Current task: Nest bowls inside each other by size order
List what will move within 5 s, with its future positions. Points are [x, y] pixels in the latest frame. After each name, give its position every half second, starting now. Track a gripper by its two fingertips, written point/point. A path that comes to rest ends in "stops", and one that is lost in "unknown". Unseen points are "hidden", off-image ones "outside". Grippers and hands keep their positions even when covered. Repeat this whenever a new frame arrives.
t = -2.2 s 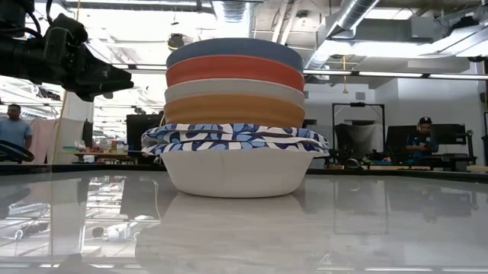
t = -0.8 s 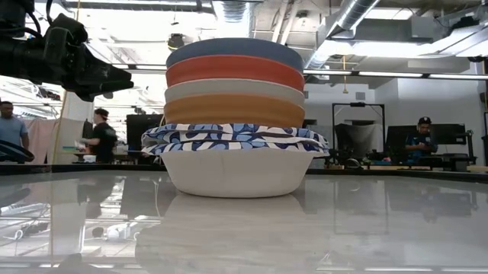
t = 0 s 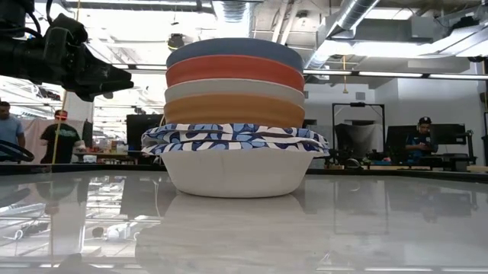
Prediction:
pink bowl: hidden hidden hidden hidden [477, 141] [455, 88] [438, 46] hidden [287, 2] [273, 8] [279, 18]
robot's right gripper: outside outside outside outside outside outside [448, 52]/[447, 54] outside outside [277, 25]/[277, 26] [270, 42]/[269, 43]

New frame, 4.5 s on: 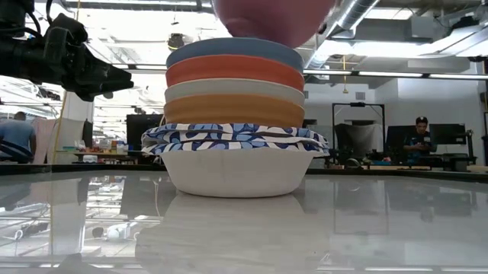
pink bowl: [273, 8] [279, 18] [262, 9] [240, 11] [238, 36] [234, 44] [240, 34] [246, 26] [243, 37] [241, 46] [239, 55]
robot's right gripper: [277, 25]/[277, 26] [270, 42]/[269, 43] [250, 23]/[250, 24] [230, 29]/[230, 30] [238, 71]/[239, 71] [238, 71]/[238, 71] [244, 53]/[244, 54] [249, 55]/[249, 56] [250, 68]/[251, 69] [248, 77]/[249, 78] [250, 89]/[251, 91]

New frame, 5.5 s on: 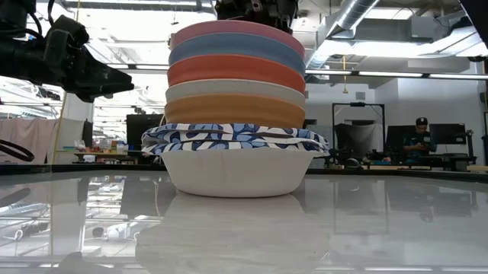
robot's right gripper: [249, 87]/[253, 93] [257, 78]/[263, 88] outside outside outside outside outside outside outside outside outside

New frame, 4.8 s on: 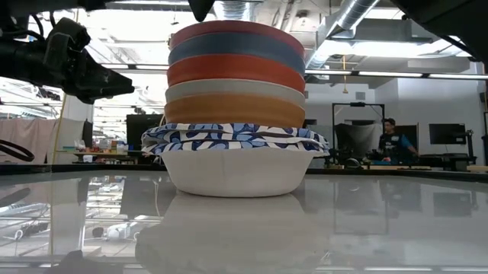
green bowl: hidden hidden hidden hidden hidden hidden hidden [34, 34] [137, 55] [352, 98] [429, 63]

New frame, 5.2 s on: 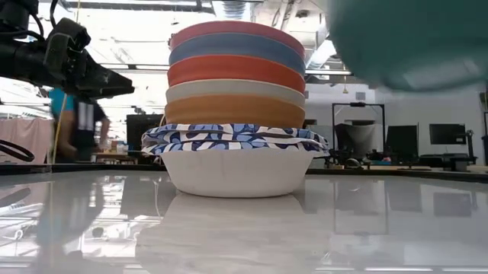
green bowl: [416, 27] [351, 4] [314, 8] [284, 5] [264, 4] [250, 4] [249, 4] [284, 2] [270, 6] [256, 11] [242, 15]

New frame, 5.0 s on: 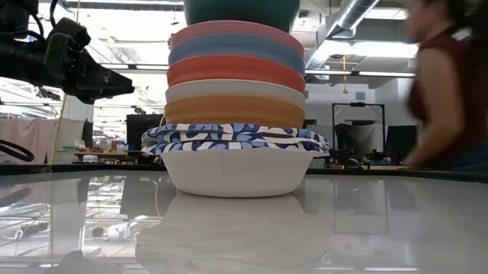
green bowl: [242, 15] [247, 30] [242, 34] [239, 36] [239, 43] stops
robot's left gripper: [135, 87]/[132, 82] [135, 87]/[132, 82] [135, 87]/[132, 82] [135, 87]/[132, 82] [135, 87]/[132, 82] [135, 87]/[132, 82] [135, 87]/[132, 82] [135, 87]/[132, 82] [134, 88]/[132, 79] [131, 83]/[124, 70] [131, 83]/[124, 70]
robot's right gripper: outside outside outside outside/[254, 5] [255, 45]/[251, 51] [255, 16]/[251, 27] outside outside outside outside outside

